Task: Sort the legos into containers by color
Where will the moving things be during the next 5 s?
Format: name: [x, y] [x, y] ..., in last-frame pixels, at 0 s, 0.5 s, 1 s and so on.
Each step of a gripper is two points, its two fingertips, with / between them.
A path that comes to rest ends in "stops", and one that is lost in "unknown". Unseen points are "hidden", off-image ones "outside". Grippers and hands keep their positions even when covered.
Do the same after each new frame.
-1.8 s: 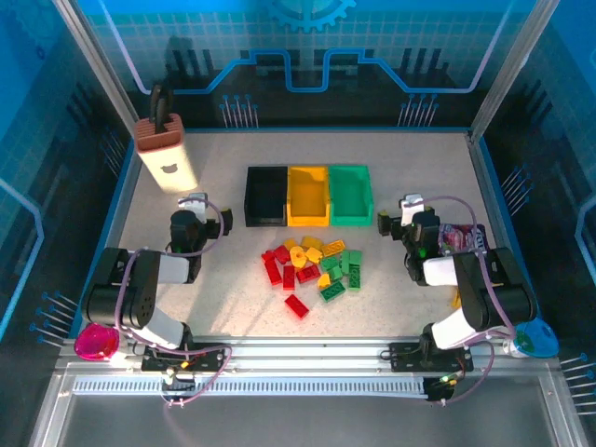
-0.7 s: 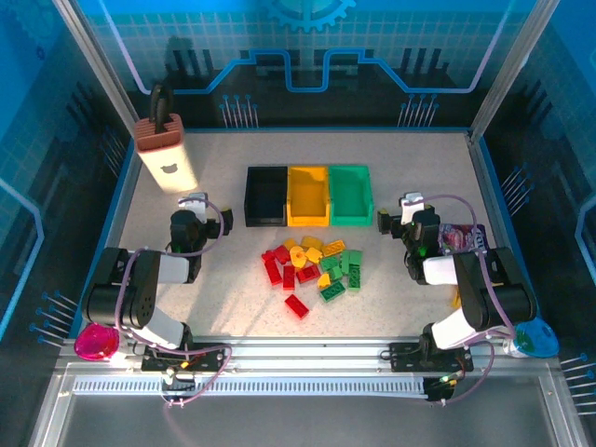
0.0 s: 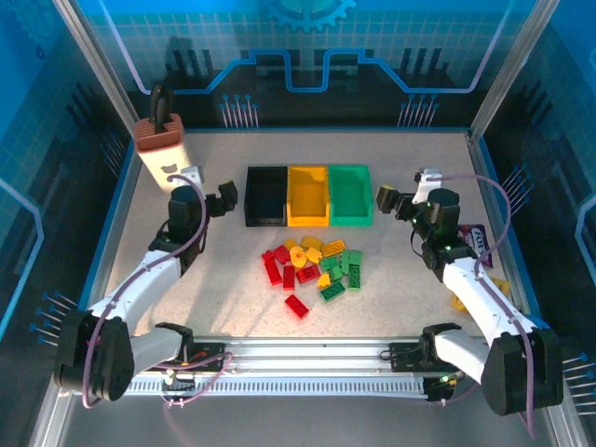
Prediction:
long red lego brick: [273, 272] [273, 272] [273, 272] hidden hidden [277, 271] [276, 271] [271, 274] [266, 276] [264, 245] [264, 190]
robot's left gripper: [194, 190]/[227, 184] [239, 231]/[266, 231] [251, 266]/[273, 264] [258, 278]/[279, 276] [262, 272]/[284, 270] [266, 270]/[283, 268] [261, 269]/[278, 267] [259, 271]/[274, 268] [262, 273]/[272, 273] [266, 247]/[276, 246] [258, 188]/[268, 186]
robot's right gripper: [385, 187]/[417, 189] [368, 211]/[396, 212] [360, 219]/[385, 218] [359, 221]/[384, 220] [358, 222]/[383, 221] [358, 225]/[382, 223] [358, 224]/[382, 223] [358, 224]/[382, 223] [357, 224]/[381, 223] [357, 225]/[379, 224] [358, 230]/[381, 228]

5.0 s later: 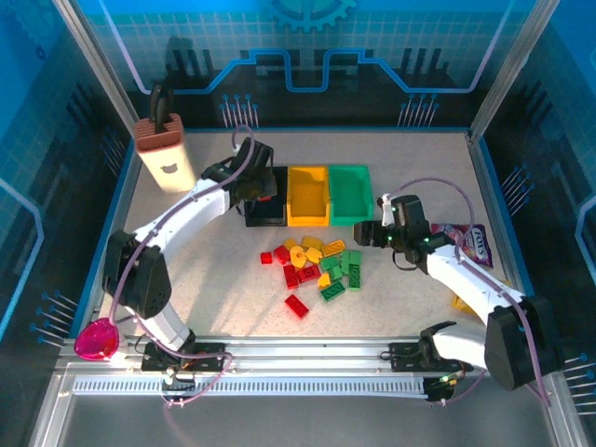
small red lego brick: [266, 258] [266, 258] [266, 258] [266, 258] hidden hidden hidden hidden hidden hidden [263, 208]
robot's left gripper: [258, 187]/[267, 186] [256, 180]/[265, 178] [250, 181]/[274, 177] [225, 226]/[247, 219] [210, 246]/[231, 236] [204, 247]/[225, 236] [201, 248]/[222, 237] [200, 248]/[221, 237] [200, 247]/[221, 237] [201, 246]/[222, 236] [218, 250]/[240, 244]
robot's right gripper: [358, 230]/[381, 229] [361, 234]/[384, 232] [353, 238]/[377, 234] [295, 252]/[314, 235] [256, 272]/[276, 258] [255, 271]/[276, 260] [255, 263]/[274, 254] [260, 266]/[274, 259] [260, 255]/[271, 250] [260, 189]/[272, 185] [253, 198]/[275, 189]

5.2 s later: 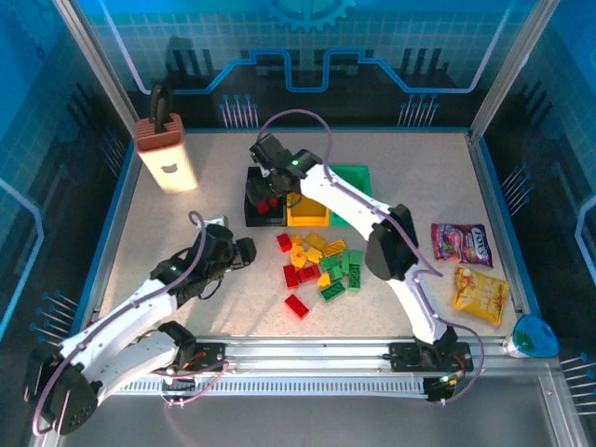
chunky red lego brick: [284, 242] [284, 242] [283, 243] [282, 243] hidden [262, 196] [262, 193] [262, 190] stops
long red lego brick: [291, 277] [291, 277] [291, 277] [291, 277] [291, 277] [291, 277] [290, 277] [289, 277] [289, 277] [281, 273] [267, 232]
robot's left gripper: [226, 251]/[249, 246] [258, 244]/[282, 241] [273, 238]/[293, 236] [273, 242]/[285, 240] [259, 216]/[269, 214] [250, 181]/[262, 178] [243, 169]/[265, 164] [223, 222]/[245, 217] [215, 232]/[237, 226] [213, 233]/[234, 227] [213, 236]/[233, 230]
robot's right gripper: [256, 195]/[279, 186] [297, 196]/[322, 190] [330, 217]/[355, 215] [328, 215]/[353, 213] [328, 215]/[352, 213] [311, 229]/[334, 223] [297, 251]/[319, 241] [280, 276]/[299, 265] [279, 281]/[298, 272] [278, 280]/[287, 275] [260, 225]/[269, 221]

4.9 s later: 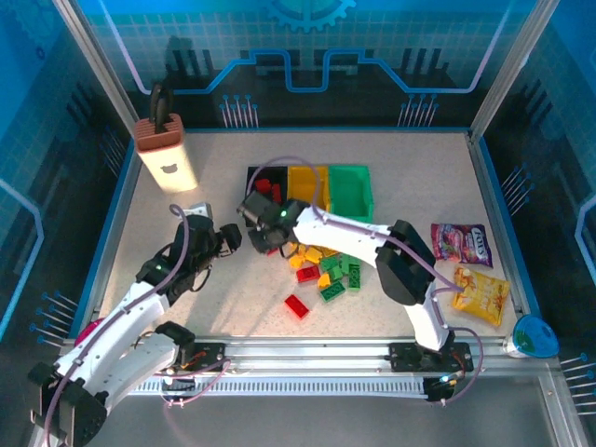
long red lego brick: [268, 243] [260, 188] [269, 200] [273, 205] stops
long red lego brick: [296, 306] [296, 306] [296, 306] [296, 306] [296, 306] [296, 306] [297, 307] [302, 307] [297, 296] [278, 241] [264, 196]
robot's left gripper: [212, 236]/[233, 230] [216, 244]/[236, 239] [230, 251]/[250, 249] [250, 273]/[271, 271] [280, 287]/[302, 283] [278, 294]/[299, 288] [281, 301]/[302, 295] [289, 299]/[304, 296] [291, 297]/[300, 295] [264, 231]/[272, 228] [252, 186]/[260, 183]
robot's right gripper: [262, 243]/[271, 239] [251, 186]/[259, 183] [252, 189]/[264, 185] [256, 186]/[280, 177] [298, 183]/[324, 179] [312, 193]/[338, 191] [315, 195]/[340, 195] [319, 198]/[345, 198] [323, 201]/[348, 201] [332, 212]/[357, 213] [337, 220]/[362, 220]

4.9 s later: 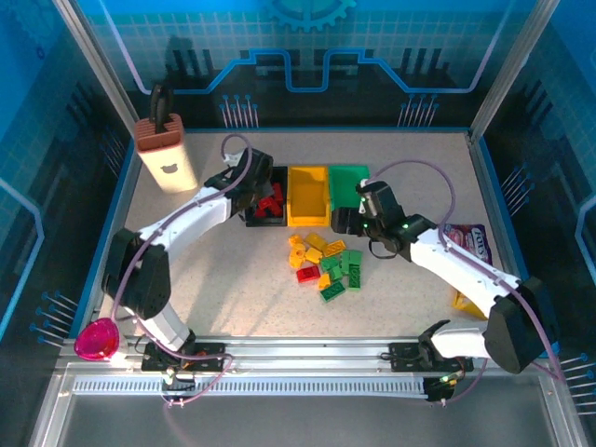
long red lego brick: [307, 274] [307, 274] [307, 274] [307, 274] hidden hidden hidden hidden [262, 204] stops
robot's left gripper: [252, 189]/[260, 185] [247, 178]/[267, 172] [225, 187]/[247, 180] [215, 219]/[236, 210] [214, 222]/[235, 213] [213, 223]/[234, 213] [210, 230]/[230, 221] [206, 244]/[226, 234] [204, 246]/[224, 236] [220, 244]/[243, 240] [266, 248]/[288, 249]
robot's right gripper: [337, 218]/[362, 218] [327, 231]/[352, 228] [301, 250]/[326, 238] [293, 278]/[319, 264] [296, 281]/[321, 269] [297, 282]/[314, 274] [275, 255]/[292, 247] [252, 203]/[268, 197] [248, 200]/[269, 191] [253, 197]/[278, 187] [299, 187]/[327, 182]

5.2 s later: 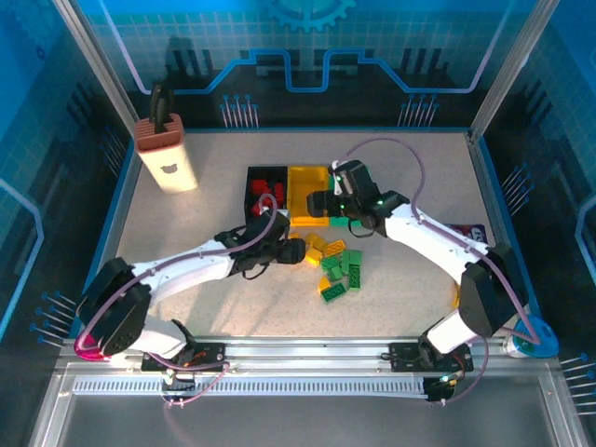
rounded yellow lego piece: hidden hidden [295, 253] [293, 253] [288, 255] [292, 232] [306, 203] [313, 190] [312, 195] stops
robot's left gripper: [277, 247]/[299, 249] [285, 249]/[306, 252] [288, 249]/[304, 251] [288, 249]/[302, 251] [285, 250]/[295, 252] [286, 219]/[297, 220] [293, 183]/[308, 183] [285, 179]/[308, 180] [269, 199]/[292, 199] [265, 203]/[288, 204] [264, 207]/[287, 207]
robot's right gripper: [313, 202]/[341, 198] [328, 213]/[356, 211] [330, 215]/[358, 213] [333, 213]/[361, 212] [336, 218]/[364, 217] [338, 218]/[366, 217] [349, 246]/[376, 247] [351, 254]/[374, 255] [343, 256]/[366, 257] [346, 253]/[369, 254] [349, 256]/[370, 257]

